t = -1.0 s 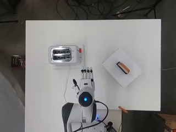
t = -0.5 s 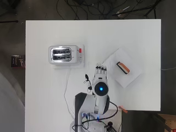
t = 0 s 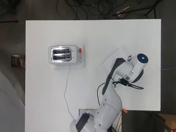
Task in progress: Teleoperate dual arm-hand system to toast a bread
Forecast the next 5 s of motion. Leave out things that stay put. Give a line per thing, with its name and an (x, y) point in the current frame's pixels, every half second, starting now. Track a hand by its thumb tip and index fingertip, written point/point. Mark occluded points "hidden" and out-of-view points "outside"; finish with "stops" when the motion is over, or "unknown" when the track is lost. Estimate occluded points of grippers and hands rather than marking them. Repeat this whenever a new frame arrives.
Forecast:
slice of bread with brown crust: hidden (123, 67) (122, 67) (111, 61) (75, 47) (59, 46) (66, 45) (61, 46) (64, 48) (61, 50) (60, 51)
five-fingered robot hand: (121, 69)/(126, 62) (121, 69)/(125, 64) (121, 69)/(125, 66) (112, 64)/(115, 60) (77, 51)/(78, 44) (61, 48)/(61, 42) (68, 47)/(68, 42) (64, 49)/(64, 43) (67, 51)/(67, 45) (64, 52)/(64, 44) (63, 53)/(66, 41)

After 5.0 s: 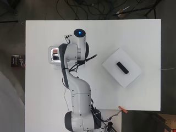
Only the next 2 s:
five-fingered robot hand: (63, 53)/(66, 41) (76, 51)/(81, 41) (81, 51)/(87, 42) (79, 50)/(88, 44) (78, 43)/(87, 35)

